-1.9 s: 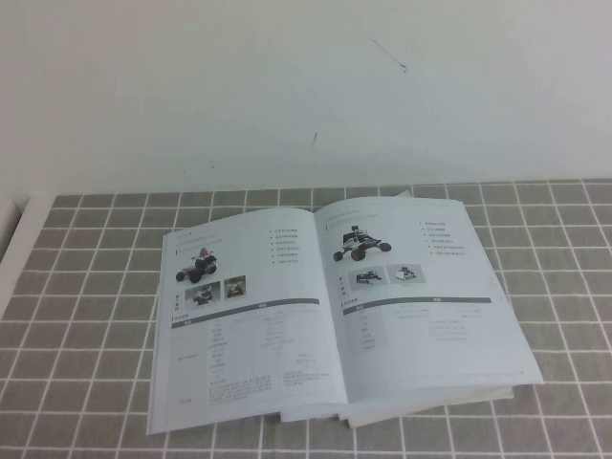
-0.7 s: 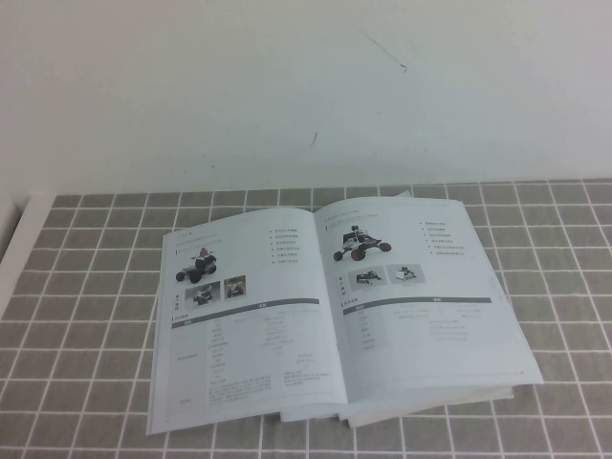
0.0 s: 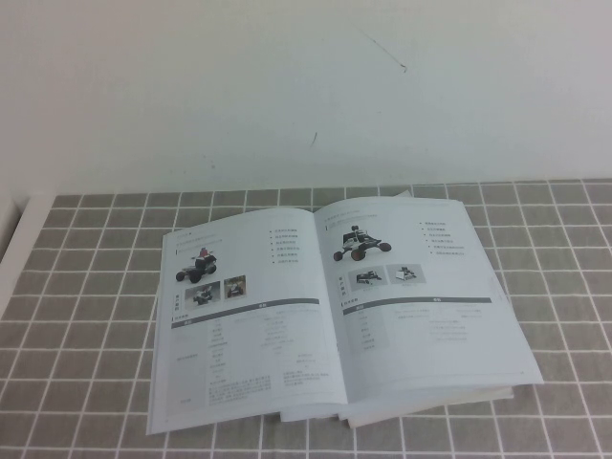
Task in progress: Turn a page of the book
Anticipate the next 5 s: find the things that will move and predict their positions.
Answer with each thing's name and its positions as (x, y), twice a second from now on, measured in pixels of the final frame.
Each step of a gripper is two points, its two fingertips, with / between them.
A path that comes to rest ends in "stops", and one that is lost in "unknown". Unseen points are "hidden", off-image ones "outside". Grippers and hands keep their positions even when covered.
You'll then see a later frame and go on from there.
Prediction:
robot's left gripper: outside outside outside outside outside (52, 314)/(52, 314) (128, 340)/(128, 340) (190, 368)/(190, 368) (208, 380)/(208, 380) stops
robot's right gripper: outside outside outside outside outside outside outside (504, 266)/(509, 264) (497, 310)/(520, 305) (504, 323)/(528, 320) (497, 320)/(520, 317)

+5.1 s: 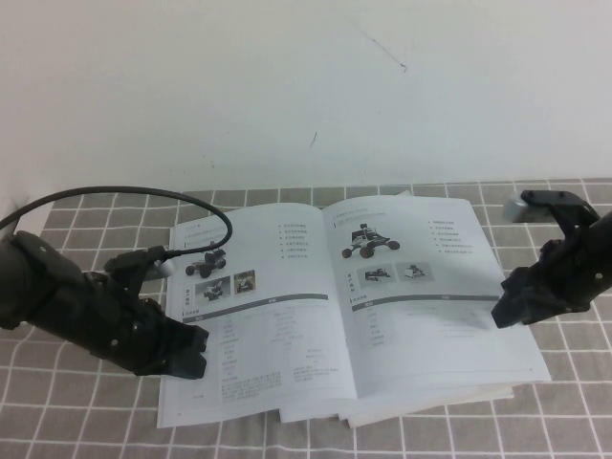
open illustrated book: (349, 307) (348, 303) (348, 304) (348, 304) (348, 303) (348, 301) (350, 294) (349, 289) (348, 289) (348, 292) (349, 296)
robot's left gripper: (209, 381)/(209, 381) (209, 381)/(209, 380) (210, 380)/(210, 380) (210, 381)/(210, 381) (210, 381)/(210, 381) (210, 381)/(210, 381) (210, 381)/(210, 381) (210, 381)/(210, 381) (210, 378)/(210, 378) (220, 184)/(220, 184) (358, 141)/(358, 141)
robot's right gripper: (497, 321)/(520, 319) (475, 321)/(496, 320) (426, 277)/(440, 280) (493, 309)/(514, 306) (494, 321)/(515, 319) (494, 319)/(515, 316) (454, 298)/(471, 298) (402, 273)/(416, 275) (332, 278)/(345, 281) (331, 280)/(344, 282) (325, 300)/(337, 301)

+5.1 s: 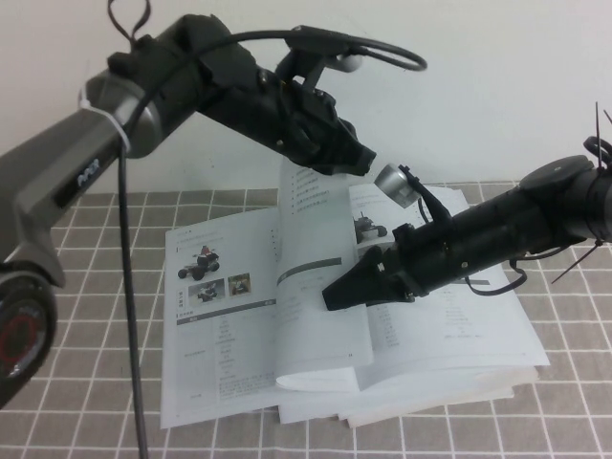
robot's left gripper: (373, 160)/(373, 160) (360, 183)/(360, 183) (349, 197)/(349, 197) (321, 230)/(321, 230) (318, 135)/(318, 135) (273, 41)/(273, 41) (185, 294)/(185, 294) (142, 384)/(142, 385) (140, 378)/(140, 378) (121, 353)/(121, 353) outside
robot's right gripper: (325, 301)/(337, 302) (327, 307)/(339, 306) (378, 219)/(388, 222) (496, 124)/(496, 124) (568, 72)/(568, 72) outside outside outside stops

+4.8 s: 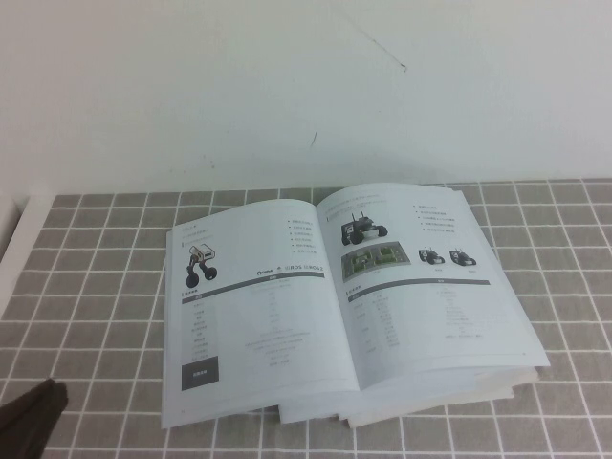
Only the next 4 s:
robot's left gripper: (55, 385)/(55, 385) outside stops

